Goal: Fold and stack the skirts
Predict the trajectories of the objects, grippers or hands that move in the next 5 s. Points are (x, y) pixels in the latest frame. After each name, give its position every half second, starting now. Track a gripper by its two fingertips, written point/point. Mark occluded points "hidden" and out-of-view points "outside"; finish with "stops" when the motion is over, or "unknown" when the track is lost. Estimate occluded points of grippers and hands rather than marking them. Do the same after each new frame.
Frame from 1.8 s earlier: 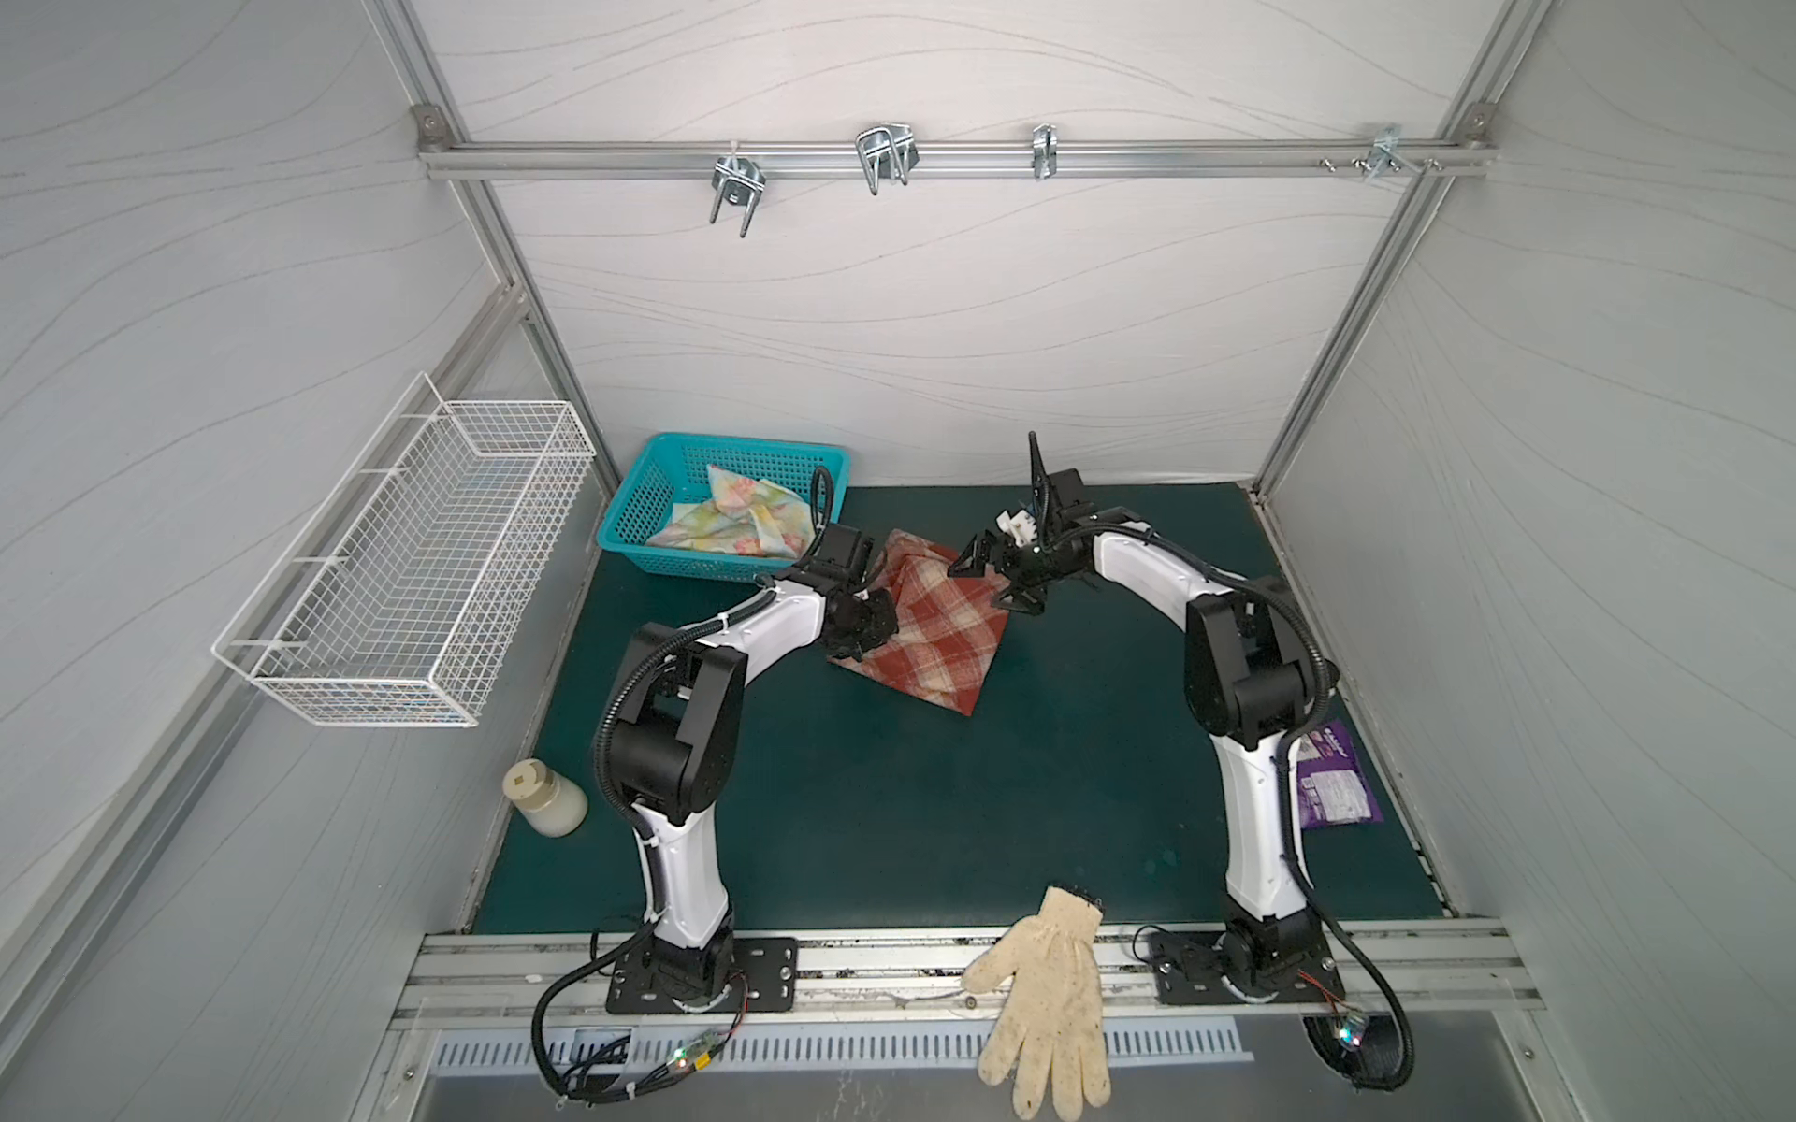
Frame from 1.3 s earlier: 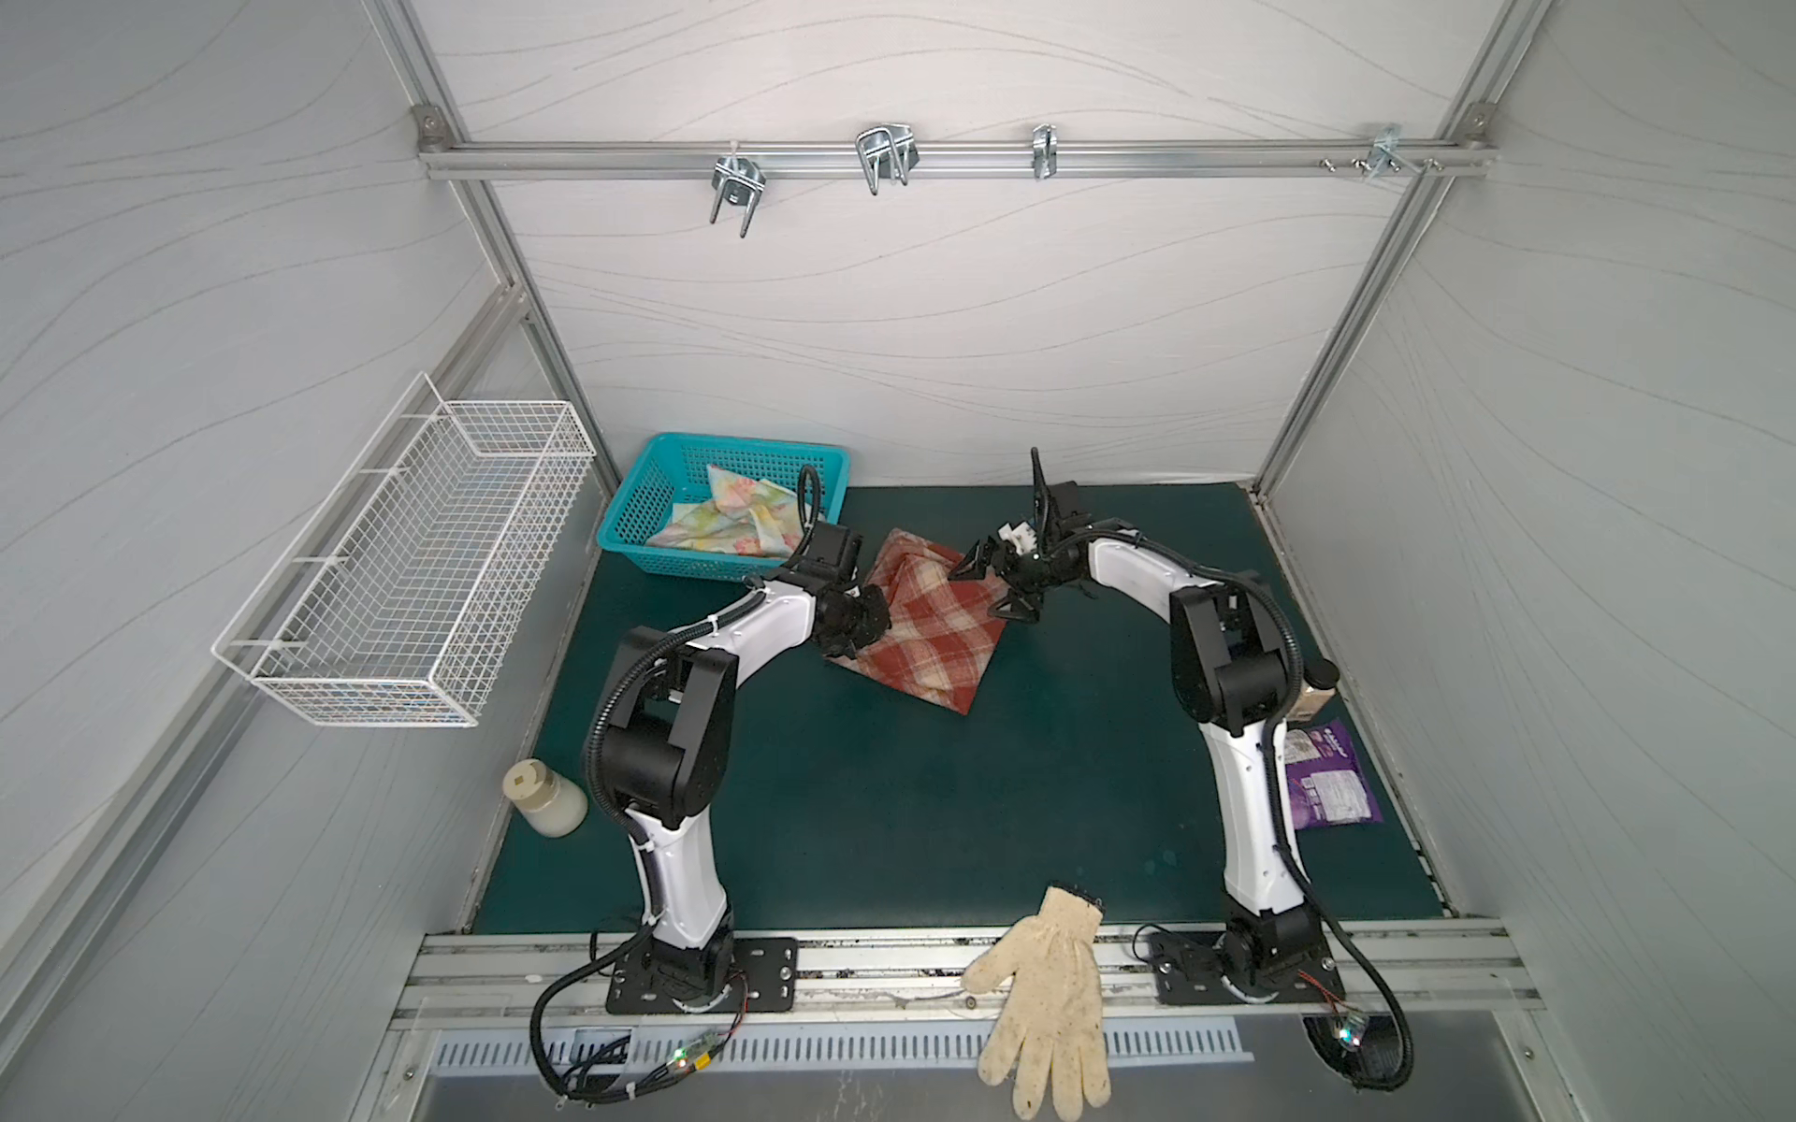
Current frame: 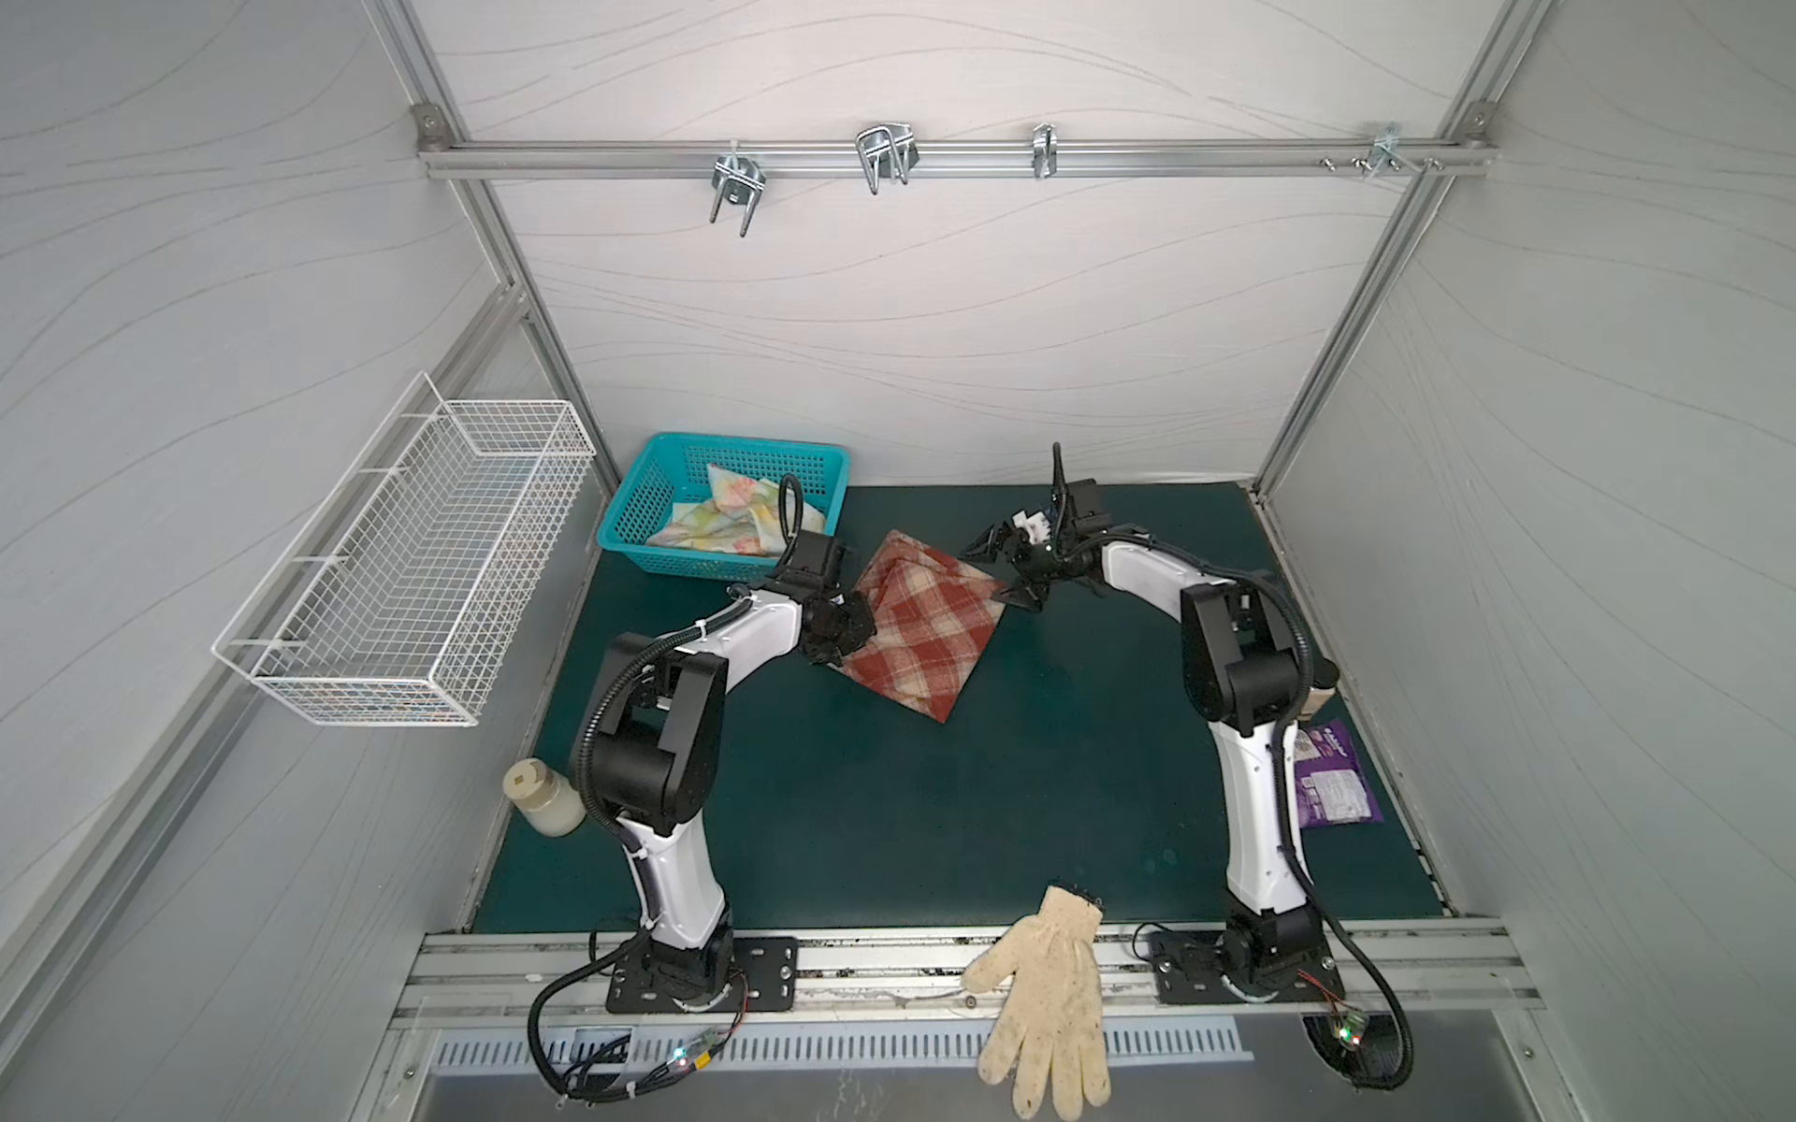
robot's left gripper: (862, 637)/(862, 637) (856, 635)/(856, 635) (857, 619)/(857, 619) (851, 620)/(851, 620) (831, 615)/(854, 605) (834, 615)/(880, 582) (869, 641)/(911, 606) (859, 632)/(904, 601) (855, 622)/(904, 598) (855, 592)/(906, 565) (834, 632)/(888, 604)
robot's right gripper: (959, 557)/(989, 592) (894, 637)/(934, 654) (872, 661)/(910, 677) (871, 675)/(907, 689) (887, 621)/(925, 635) (946, 542)/(983, 564) (946, 566)/(984, 585) (960, 603)/(999, 623) (955, 670)/(997, 688) (966, 613)/(1020, 617) (956, 633)/(1008, 632)

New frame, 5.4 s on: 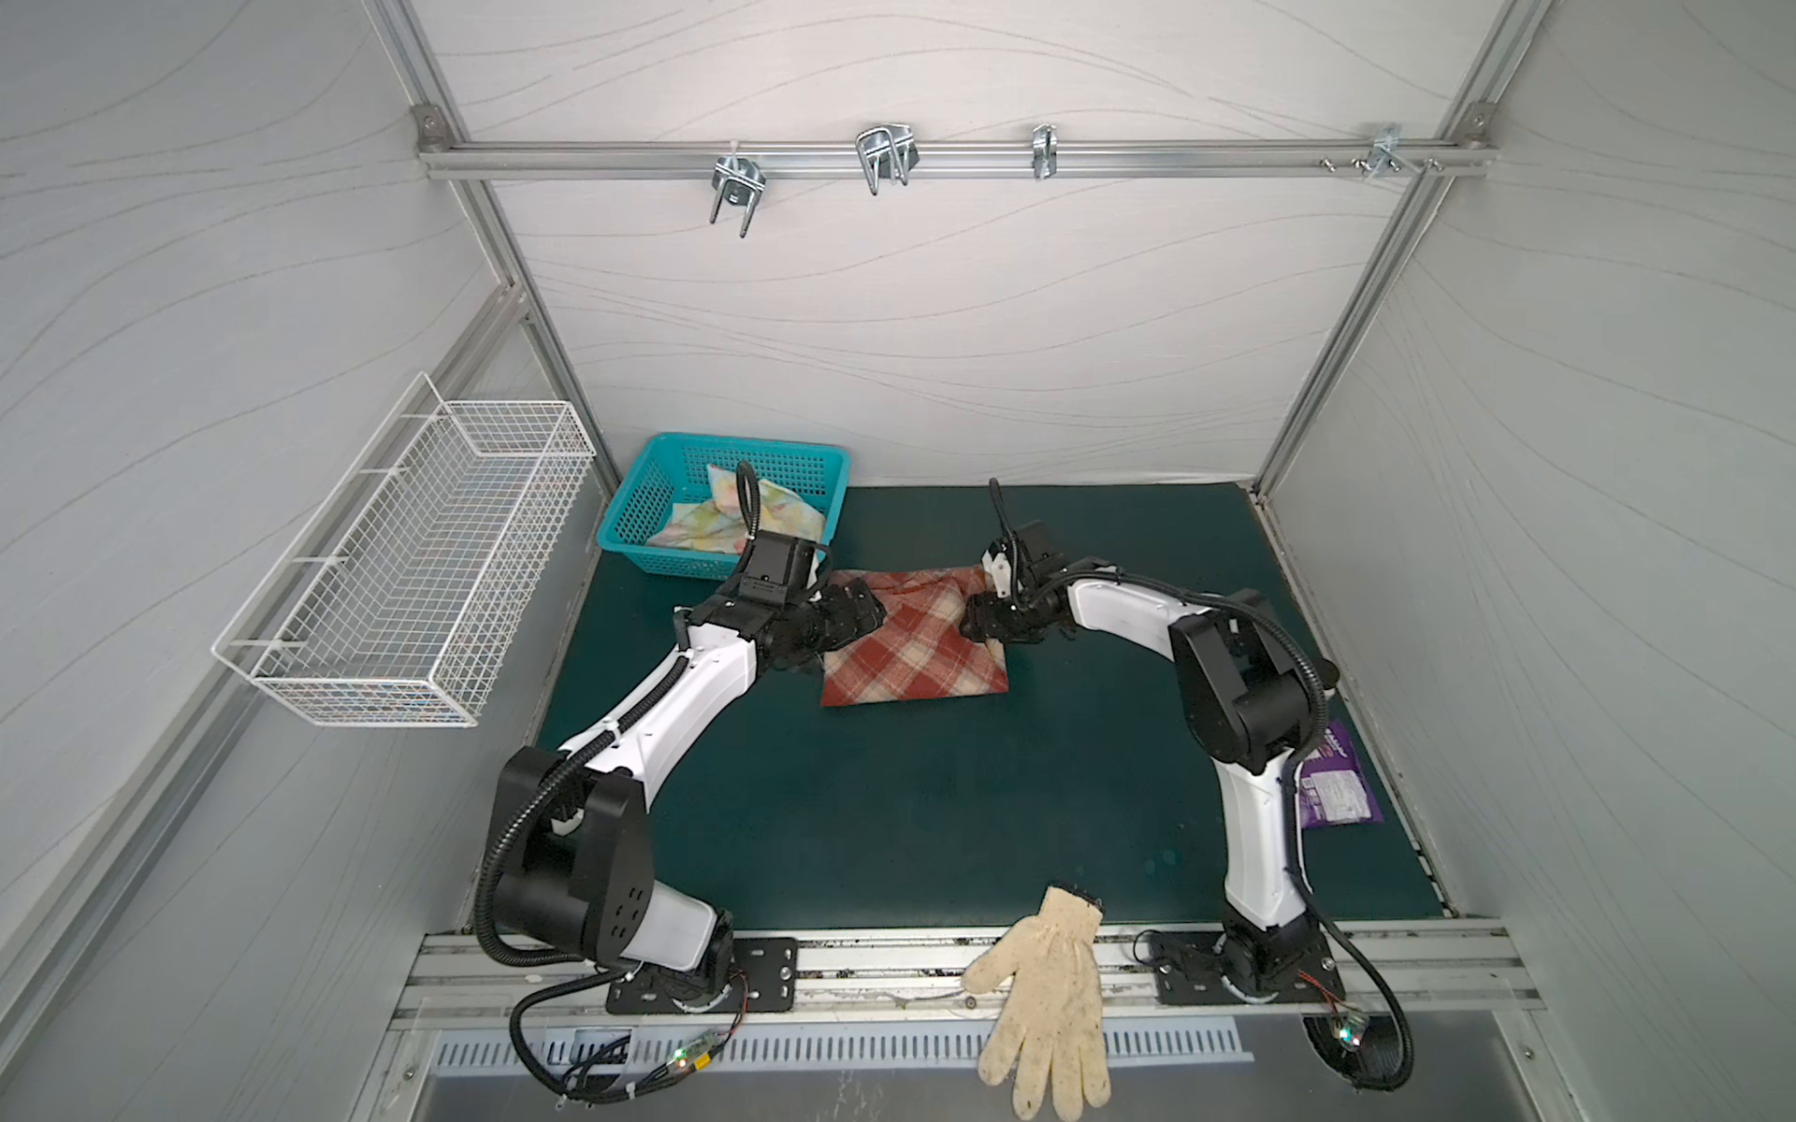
red plaid skirt: (915, 637) (936, 634) (957, 632) (1025, 607) (1125, 566) (1156, 563) stops
robot's left gripper: (829, 639)/(881, 610) (830, 645)/(880, 613) (826, 641)/(876, 610) (820, 654)/(870, 624) (827, 649)/(875, 620) (825, 648)/(874, 619) (789, 576)/(846, 541) (745, 532)/(794, 495) (750, 536)/(787, 510) (778, 527)/(779, 527) (774, 463)/(774, 463)
robot's right gripper: (960, 631)/(995, 631) (972, 636)/(979, 636) (992, 631)/(993, 631) (1084, 569)/(1085, 569) (1186, 534)/(1188, 533) (1171, 527)/(1217, 527) (1067, 469)/(1127, 477) (1024, 567)/(1078, 569) (1018, 590)/(1067, 593) (1012, 607)/(1060, 612) (1004, 621)/(1053, 624)

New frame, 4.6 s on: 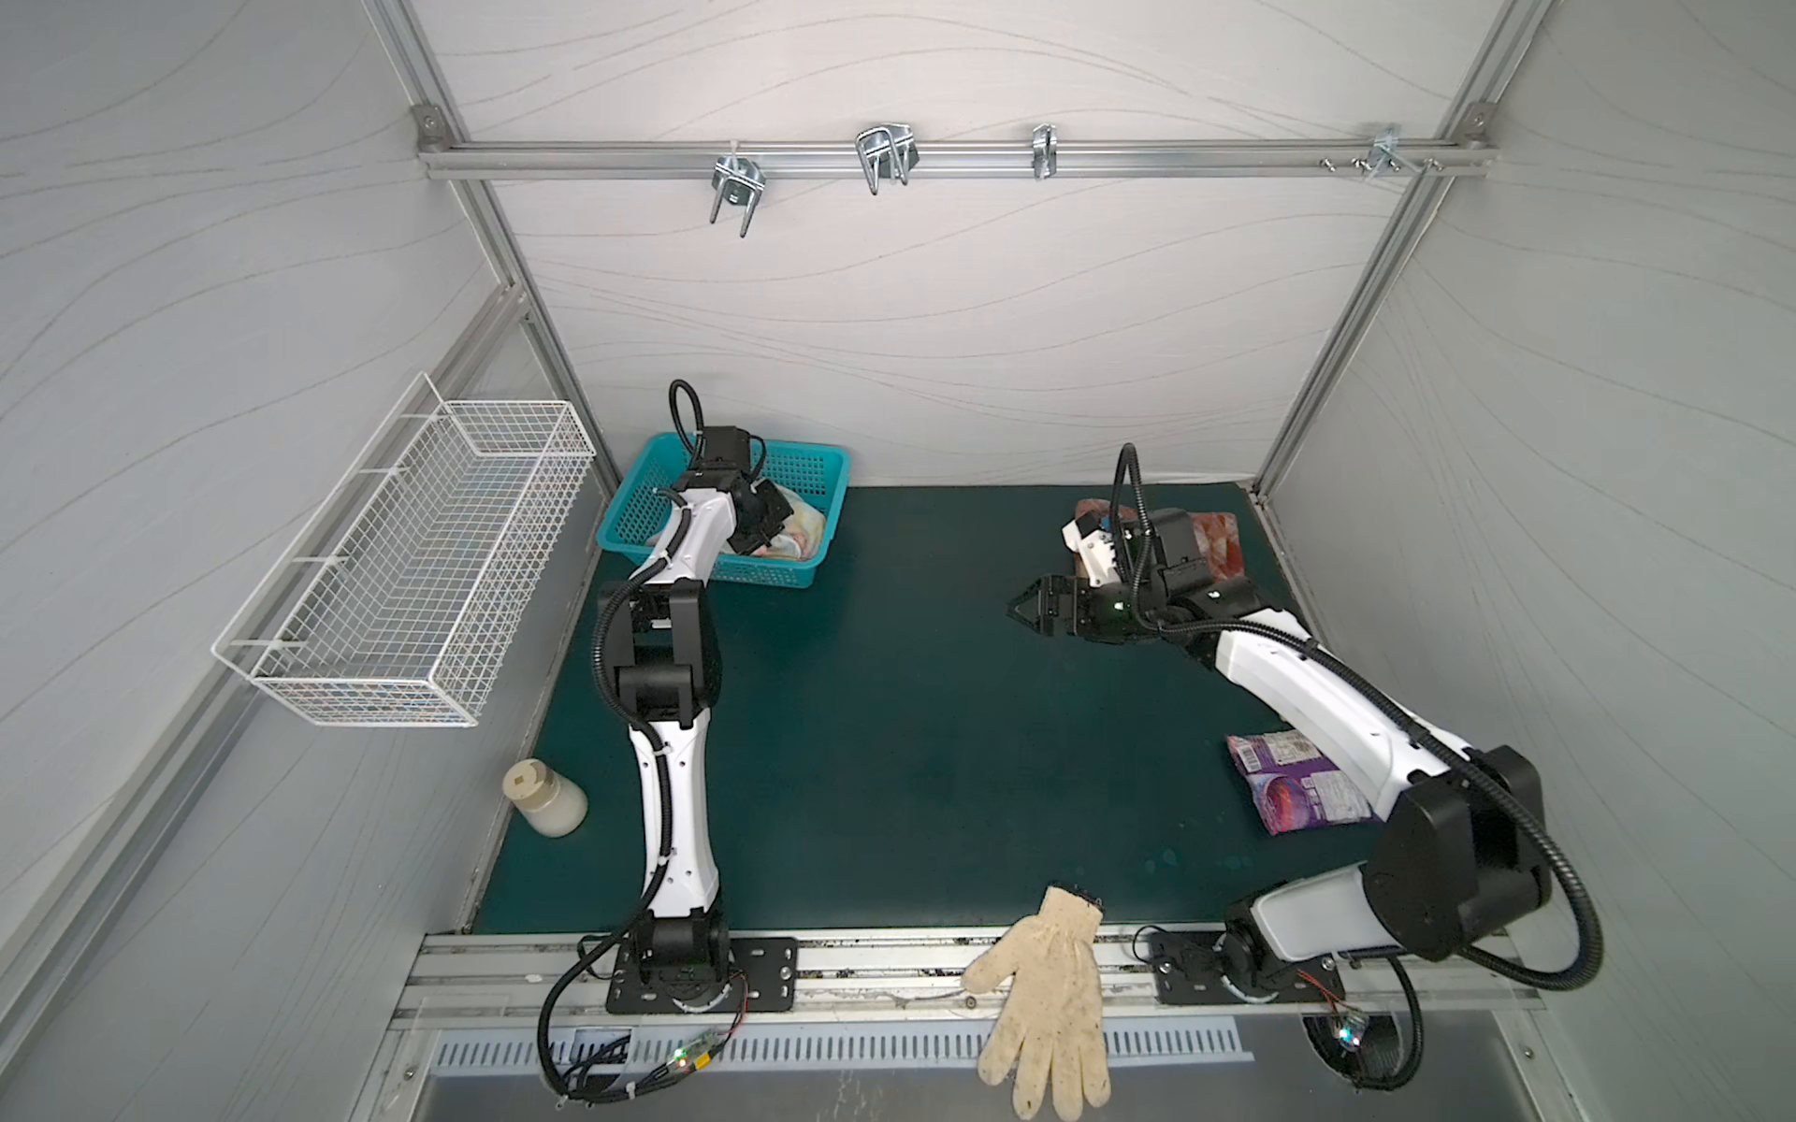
pastel floral skirt: (755, 525) (770, 532) (834, 599) (898, 666) (935, 701) (946, 711) stops
robot's left gripper: (780, 526)/(780, 526) (774, 448)/(774, 448) (858, 448)/(858, 448) (935, 573)/(935, 573) (1055, 666)/(1055, 666) (1006, 691)/(1036, 687) (856, 759)/(919, 739) (806, 753)/(861, 715) (801, 682)/(845, 646) (811, 652)/(837, 634) (819, 637)/(819, 637)
robot's right gripper: (1009, 610)/(1057, 614) (1006, 622)/(1055, 624) (1026, 628)/(1077, 626) (1046, 634)/(1099, 624) (1069, 654)/(1130, 645) (1079, 675)/(1142, 665) (1028, 724)/(1086, 703) (1011, 736)/(1069, 715) stops

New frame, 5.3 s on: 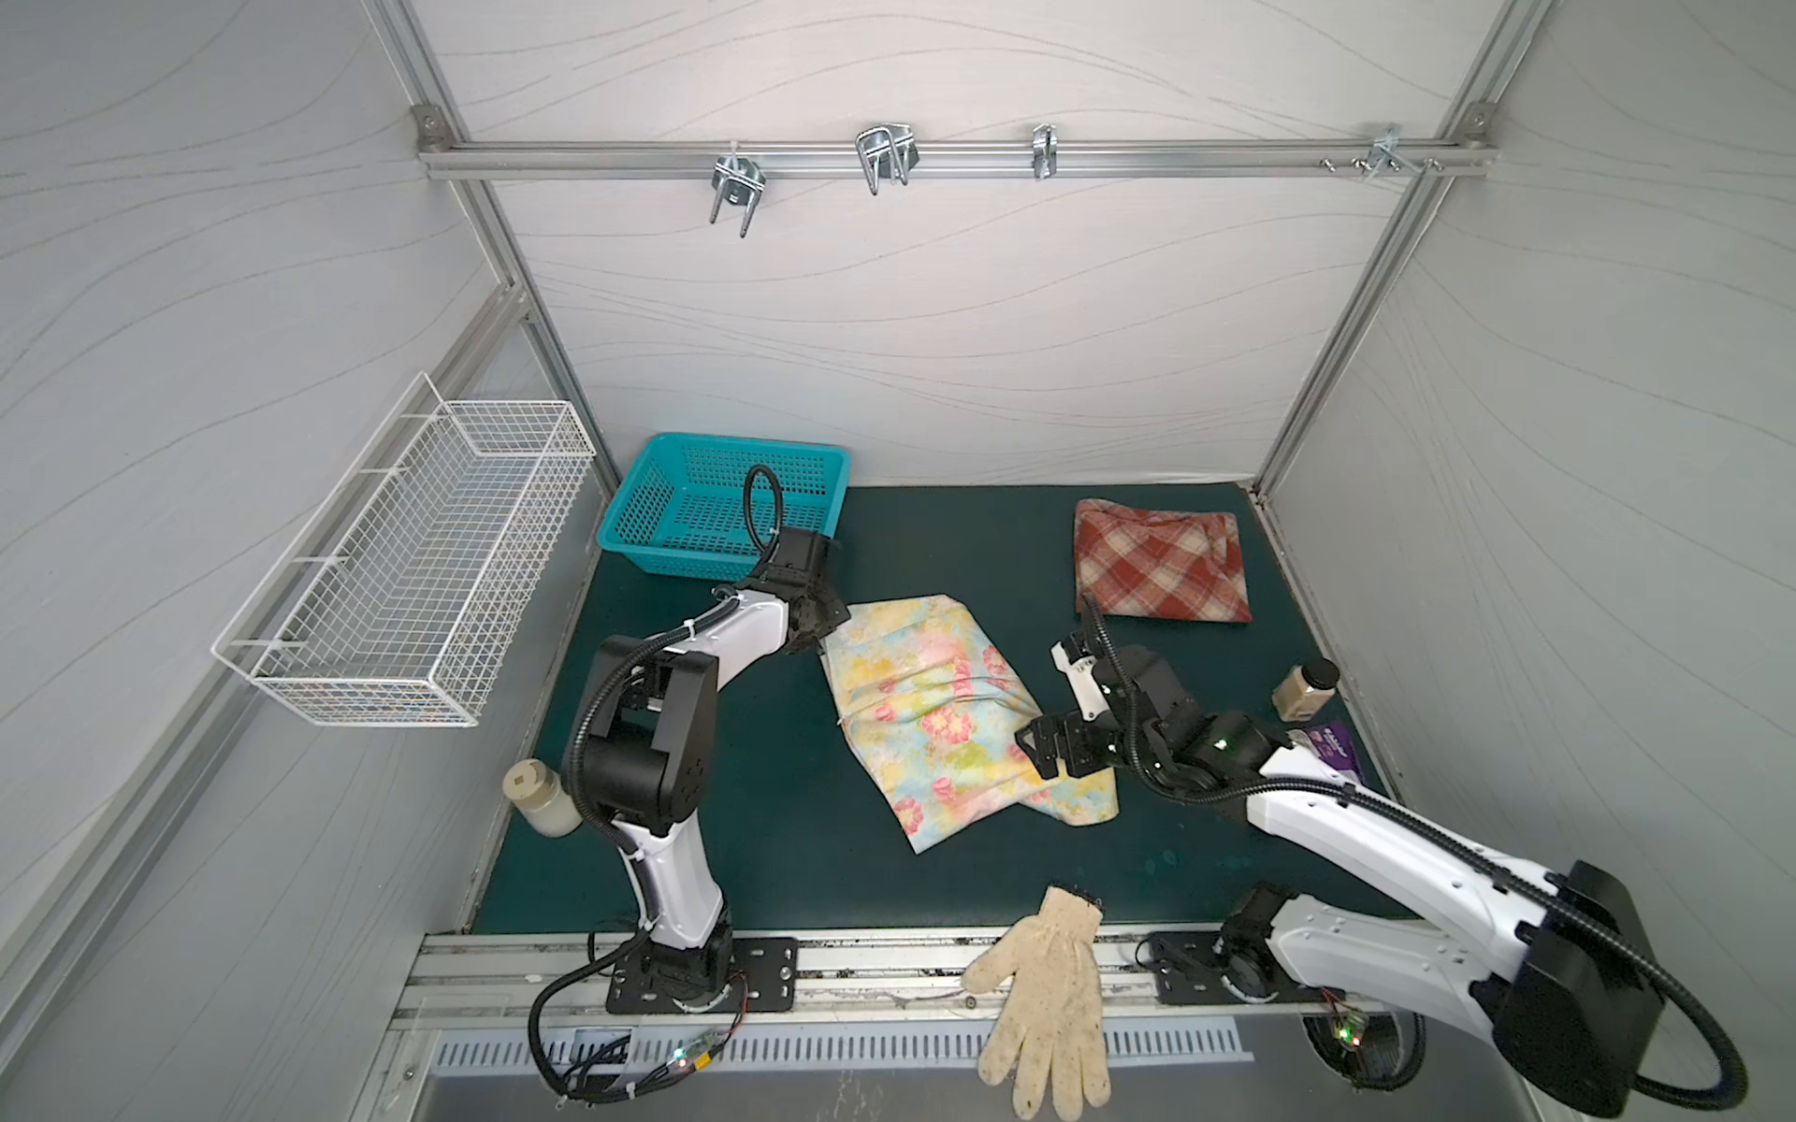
pastel floral skirt: (946, 718) (932, 691) (914, 671) (901, 668) (902, 679) (904, 679) (905, 674) (906, 668) (916, 665) (936, 666) (937, 668)
robot's left gripper: (824, 620)/(824, 620) (884, 520)/(884, 520) (922, 495)/(922, 495) (932, 496)/(955, 490) (864, 544)/(916, 523) (834, 676)/(884, 652) (834, 699)/(881, 673) (853, 667)/(898, 646) (907, 614)/(949, 599) (943, 603)/(986, 589) (876, 650)/(924, 629)
robot's right gripper: (1019, 735)/(1078, 714) (1018, 699)/(1077, 690) (939, 764)/(994, 747) (917, 778)/(973, 749) (999, 593)/(1056, 589) (980, 600)/(1030, 600) (979, 610)/(1018, 609) (1007, 651)/(1020, 653) (978, 720)/(993, 721) (930, 708)/(968, 701) (994, 697)/(1052, 686)

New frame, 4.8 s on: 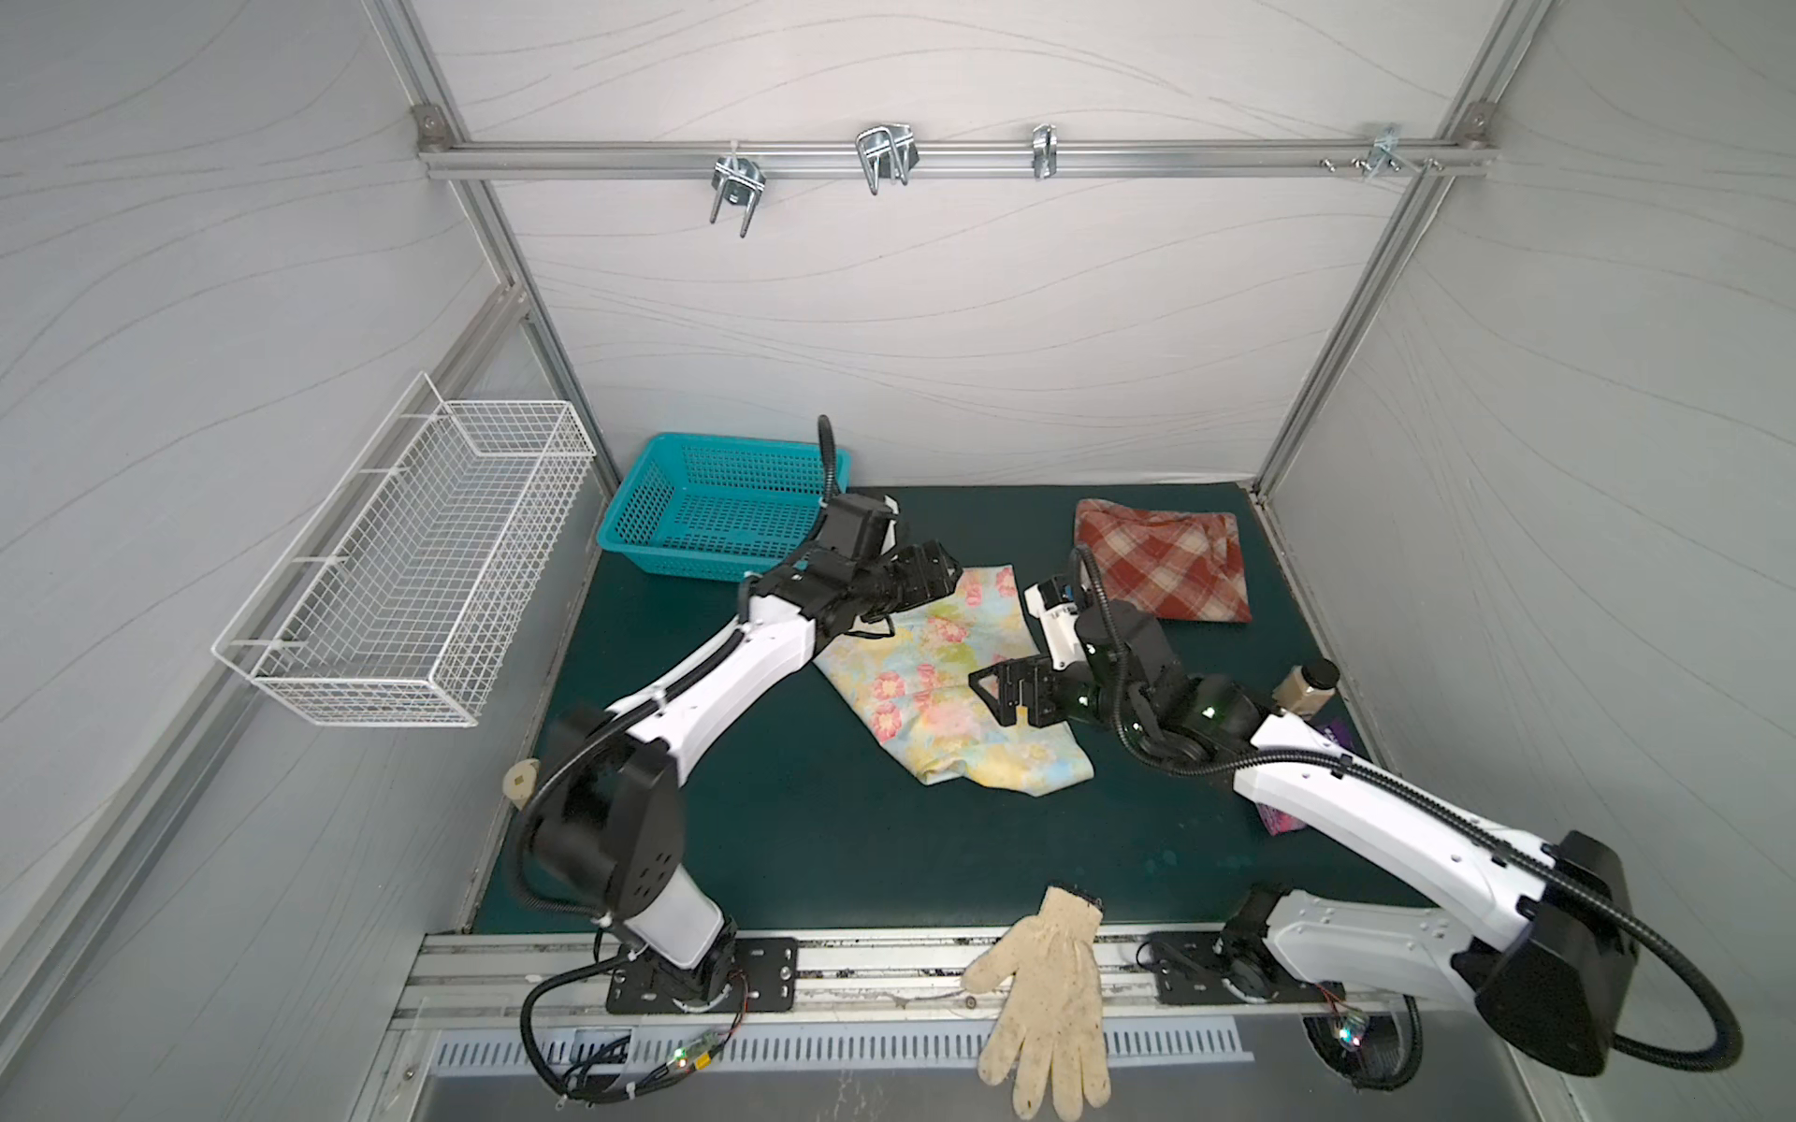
pastel floral skirt: (937, 668) (937, 668) (937, 668) (937, 668) (950, 660) (983, 643) (993, 630) (988, 620) (981, 615) stops
robot's left gripper: (912, 587)/(961, 569) (842, 746)/(889, 721) (867, 736)/(907, 711) (893, 717)/(907, 708) (902, 668)/(903, 668) (941, 610)/(941, 610) (957, 600)/(965, 596) (915, 615)/(941, 599) (890, 627)/(916, 609) (859, 645)/(885, 627) (824, 674)/(860, 641)
robot's right gripper: (973, 675)/(1031, 661) (995, 731)/(1053, 721) (990, 746)/(1046, 739) (985, 754)/(1040, 749) (976, 743)/(1029, 739) (981, 747)/(1034, 743) (973, 727)/(1034, 704) (963, 746)/(1017, 708) (980, 738)/(989, 731) (917, 711)/(957, 684) (930, 764)/(983, 719)

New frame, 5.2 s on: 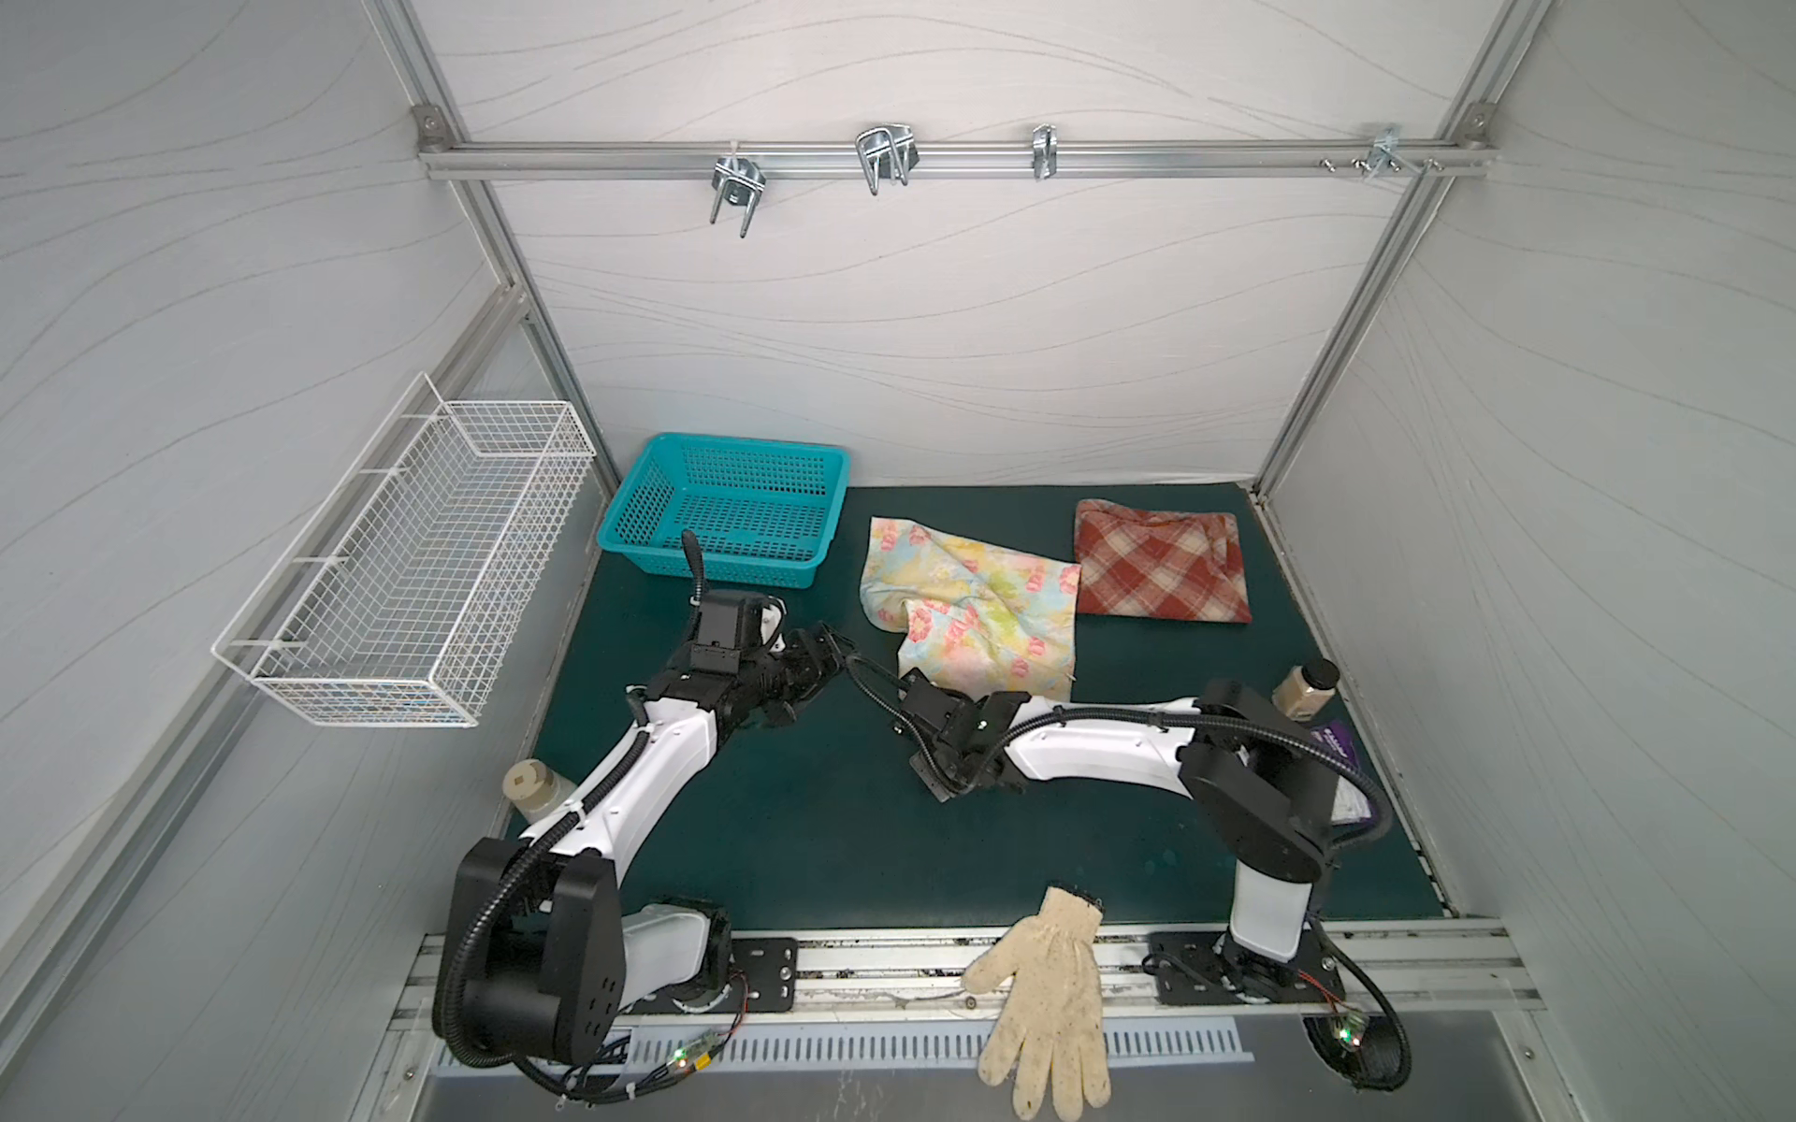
pastel floral skirt: (976, 609) (958, 625) (940, 641) (932, 650) (937, 642) (938, 632) (940, 628) (950, 633) (960, 642) (945, 659) (920, 690)
robot's left gripper: (822, 682)/(858, 648) (815, 696)/(851, 661) (804, 698)/(842, 664) (805, 706)/(846, 672) (852, 743)/(898, 721) (893, 760)/(939, 743) (932, 734)/(948, 727) (937, 684)/(937, 684) (897, 658)/(898, 658) (859, 665)/(859, 665) (816, 736)/(836, 734)
robot's right gripper: (937, 760)/(981, 721) (959, 718)/(962, 716) (935, 711)/(935, 711) (970, 679)/(970, 679) (978, 687)/(978, 687) (980, 676)/(980, 676) (979, 677)/(979, 677) (989, 678)/(989, 678) (1008, 652)/(1008, 652) (1003, 681)/(1029, 676) (984, 695)/(1038, 688)

